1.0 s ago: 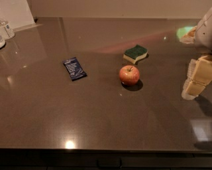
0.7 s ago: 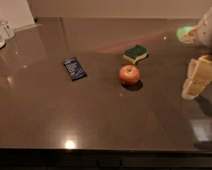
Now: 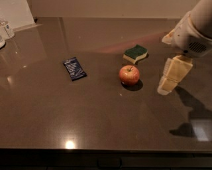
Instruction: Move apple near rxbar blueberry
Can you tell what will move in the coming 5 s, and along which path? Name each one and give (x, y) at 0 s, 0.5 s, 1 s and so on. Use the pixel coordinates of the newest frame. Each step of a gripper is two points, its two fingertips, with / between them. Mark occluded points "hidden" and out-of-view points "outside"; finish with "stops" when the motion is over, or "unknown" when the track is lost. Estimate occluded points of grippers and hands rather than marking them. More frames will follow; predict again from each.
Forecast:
red apple: (129, 75) (129, 75) (129, 75) (129, 75) (129, 74) (123, 69) (109, 65) (98, 65) (95, 64) (96, 65) (95, 67)
robot gripper: (162, 92)/(163, 41) (145, 96)/(145, 51) (127, 99)/(127, 60) (126, 95)/(125, 62) (124, 85)/(122, 65) (118, 80)/(116, 60) (104, 76)/(102, 56) (94, 76)/(92, 56) (90, 75)/(89, 55) (92, 76)/(90, 56) (90, 82)/(90, 54)

